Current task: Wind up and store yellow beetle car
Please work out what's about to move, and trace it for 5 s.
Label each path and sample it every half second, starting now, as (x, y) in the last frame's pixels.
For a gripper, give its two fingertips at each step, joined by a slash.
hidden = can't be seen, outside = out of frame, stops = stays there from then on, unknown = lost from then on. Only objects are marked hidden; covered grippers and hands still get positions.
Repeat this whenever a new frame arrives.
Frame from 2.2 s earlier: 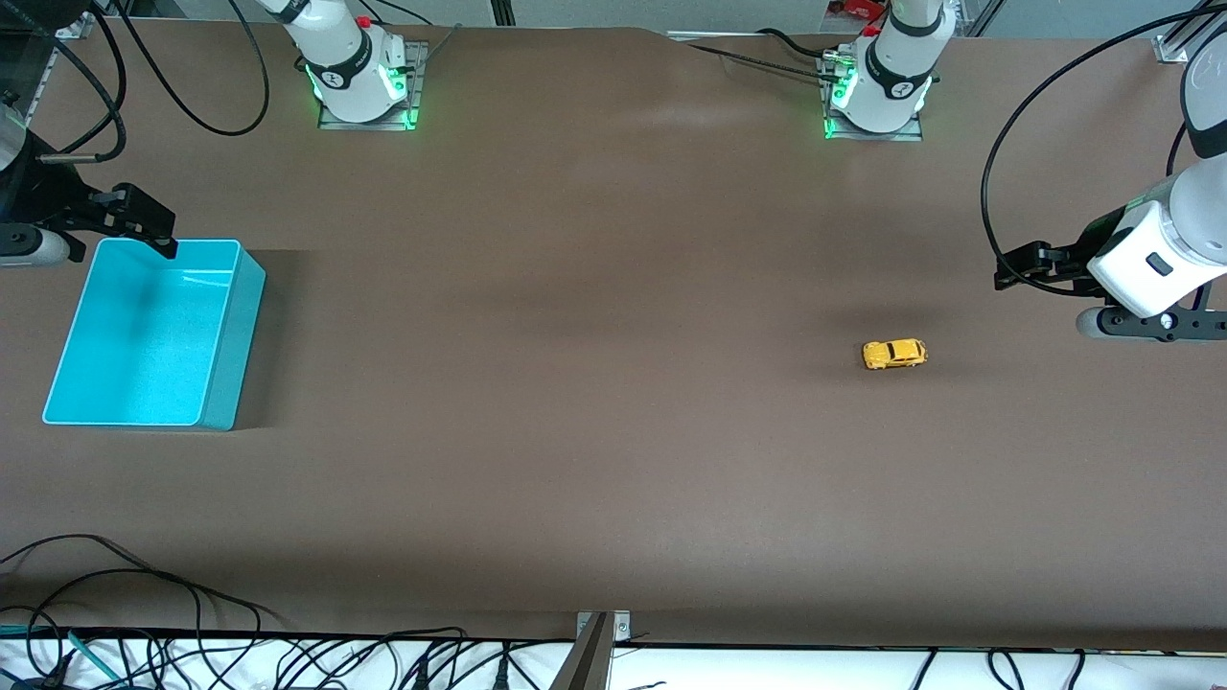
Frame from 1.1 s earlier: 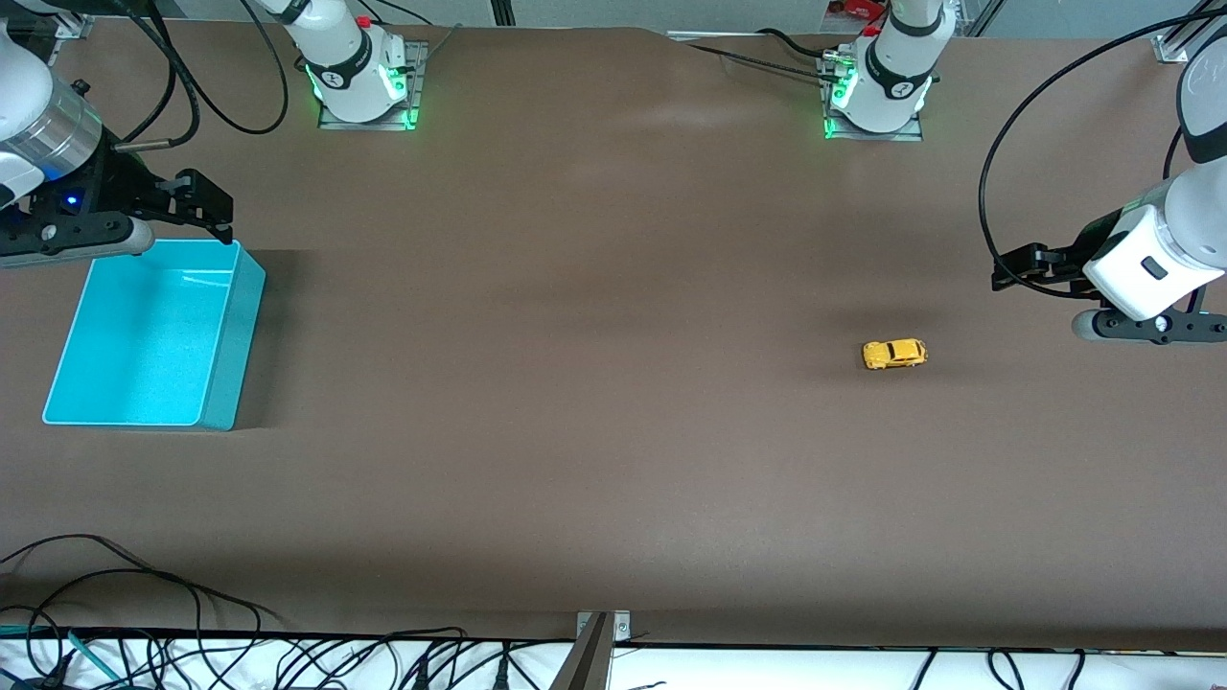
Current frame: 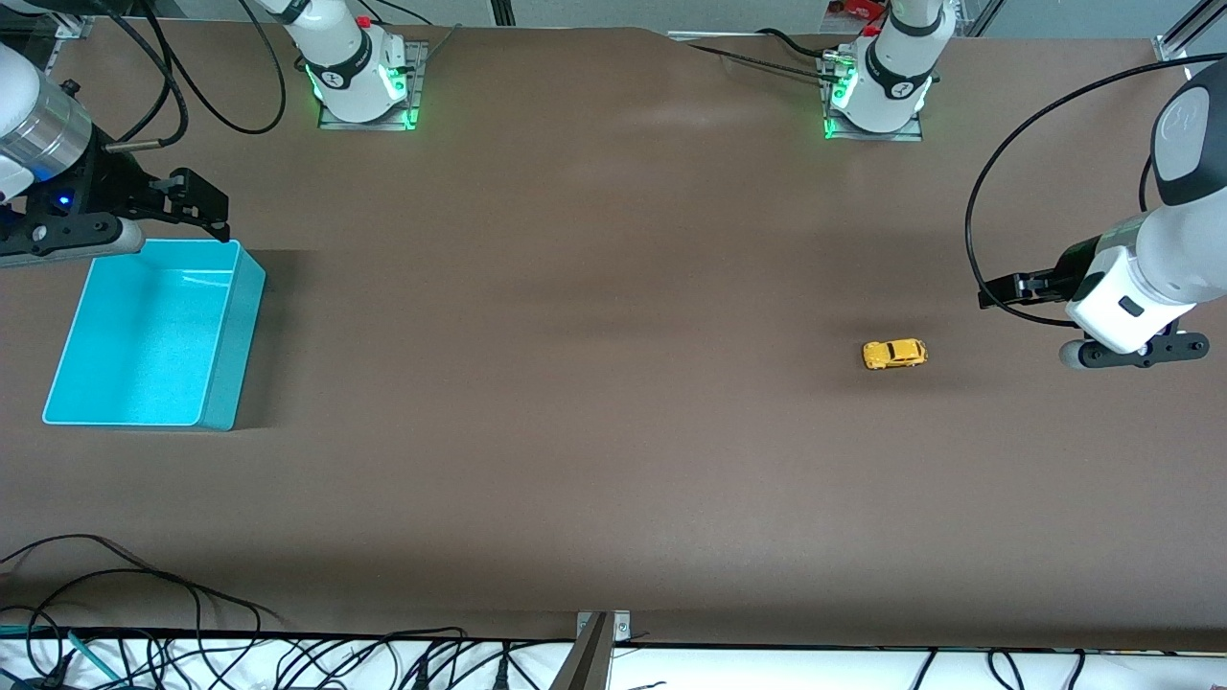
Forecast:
robot's left gripper: (984, 299)/(1053, 293) (988, 284)/(1060, 282) (989, 280)/(1060, 280) (986, 294)/(1053, 282) (974, 333)/(1027, 299) (956, 351)/(995, 306) (938, 366)/(962, 317) (929, 385)/(933, 334) (922, 383)/(919, 331) (912, 379)/(908, 329) (907, 377)/(903, 327)

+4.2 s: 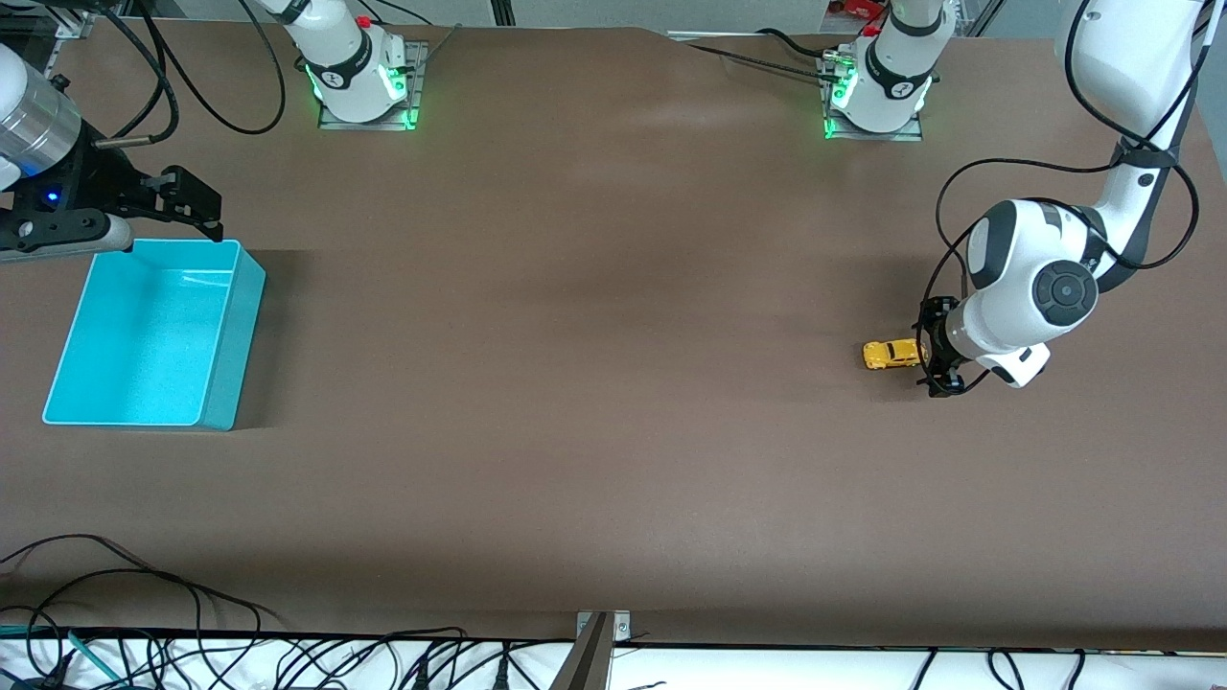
yellow beetle toy car: (893, 353) (893, 353) (893, 353) (893, 353) (882, 352) (869, 351) (872, 352) (901, 353) (919, 354) (928, 355) (918, 355)
robot's left gripper: (920, 382)/(916, 331) (910, 378)/(906, 328) (905, 375)/(902, 328) (899, 365)/(897, 337) (898, 363)/(897, 342) (869, 361)/(868, 340) (874, 360)/(874, 340) (905, 362)/(904, 341) (924, 363)/(924, 342) (935, 363)/(934, 343) (935, 365)/(935, 343)

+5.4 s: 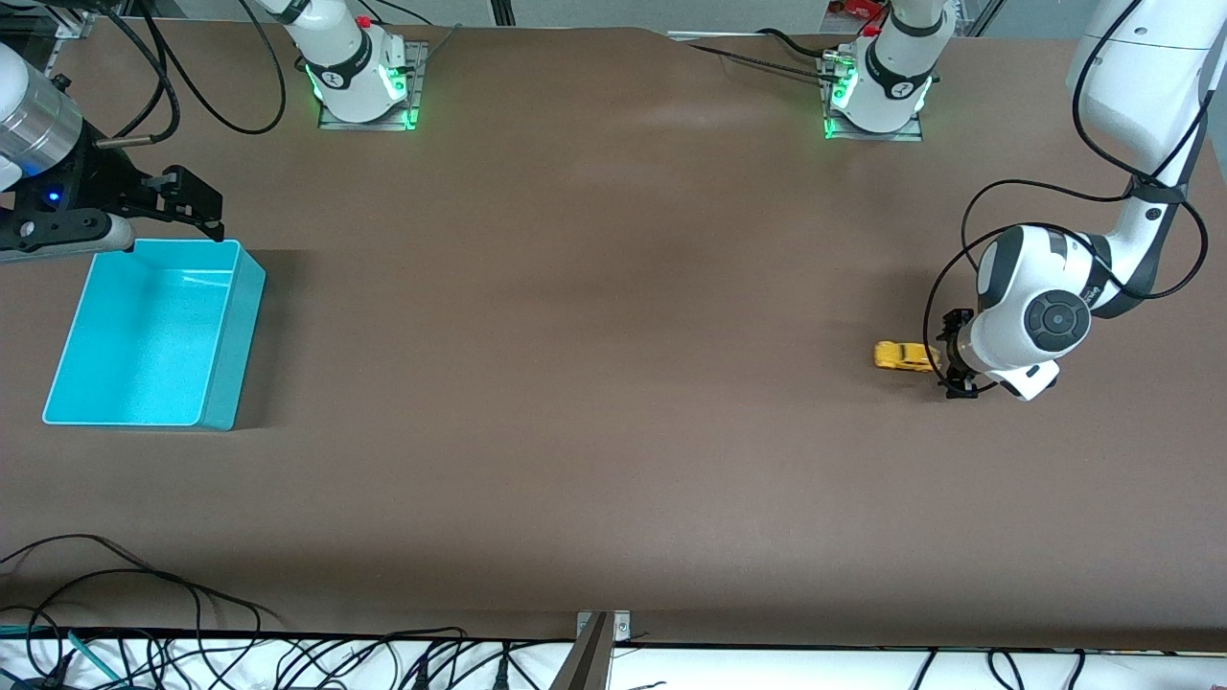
yellow beetle toy car: (905, 355) (760, 345) (583, 334) (435, 326) (373, 324) (349, 324) stops
robot's left gripper: (942, 382)/(940, 342) (944, 388)/(941, 338) (946, 392)/(956, 341) (981, 372)/(1022, 329) (1004, 337)/(1064, 309) (1004, 326)/(1070, 305) stops
robot's right gripper: (134, 245)/(216, 235) (134, 245)/(216, 235) (134, 245)/(217, 235) (134, 245)/(217, 234) (134, 245)/(217, 234) (118, 245)/(201, 237) (113, 244)/(195, 238) (135, 241)/(213, 231) (198, 305)/(266, 294) (261, 327)/(320, 318) (294, 320)/(348, 311)

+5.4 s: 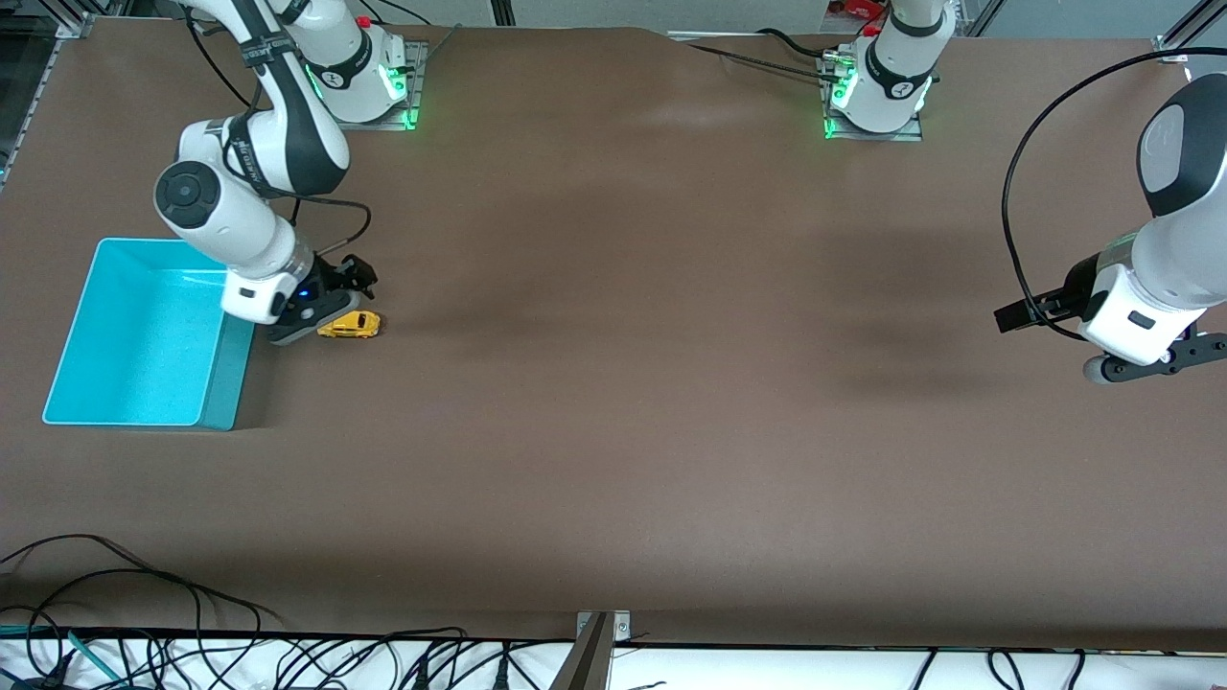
yellow beetle toy car: (349, 324) (349, 324) (349, 324) (349, 324) (346, 326) (340, 329) (323, 316) (301, 297) (237, 270) (164, 265) (143, 275)
robot's right gripper: (318, 321)/(367, 295) (321, 333)/(345, 285) (329, 345)/(342, 296) (350, 347)/(360, 300) (352, 342)/(357, 316) (345, 338)/(349, 319) (340, 334)/(344, 315) (306, 306)/(311, 285) (241, 280)/(245, 259) (168, 274)/(170, 253) (149, 283)/(149, 264)

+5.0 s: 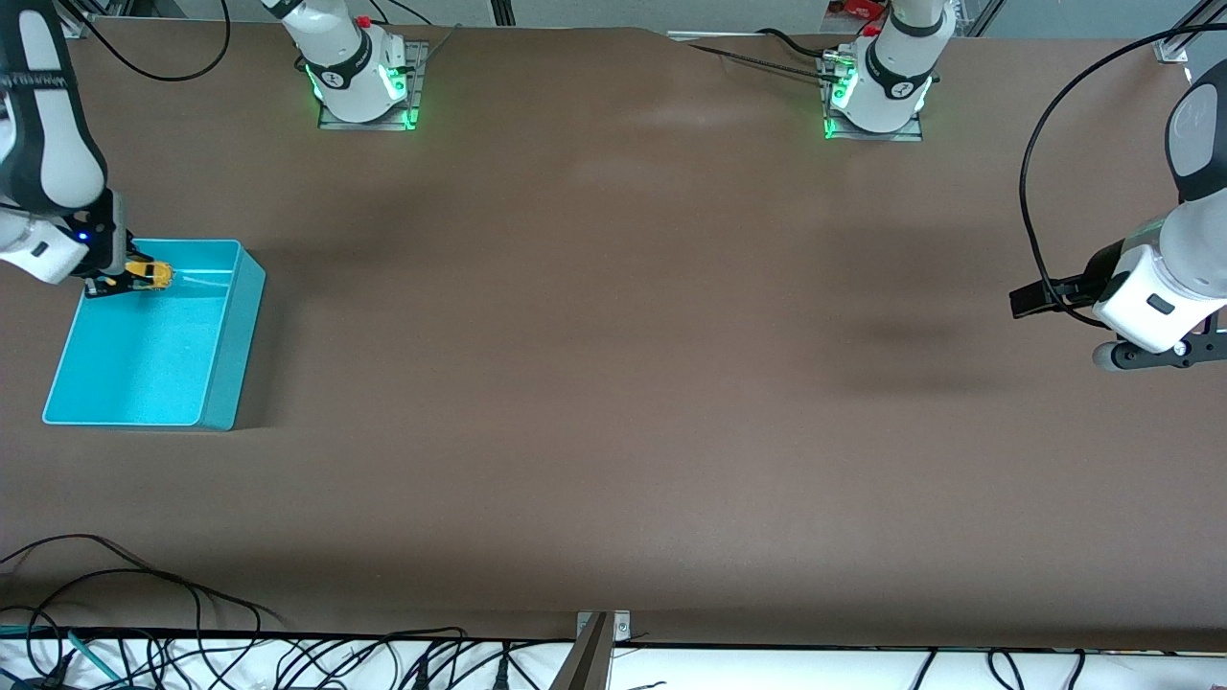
yellow beetle toy car: (142, 274) (160, 279) (170, 282) stops
robot's right gripper: (148, 283)/(148, 264) (168, 288)/(168, 270) (172, 291)/(172, 269) (151, 317)/(158, 269) (148, 333)/(175, 283) (156, 321)/(207, 282) (175, 291)/(237, 275) (156, 244)/(226, 237) (109, 206)/(190, 203) (92, 233)/(174, 231) (91, 233)/(173, 232)

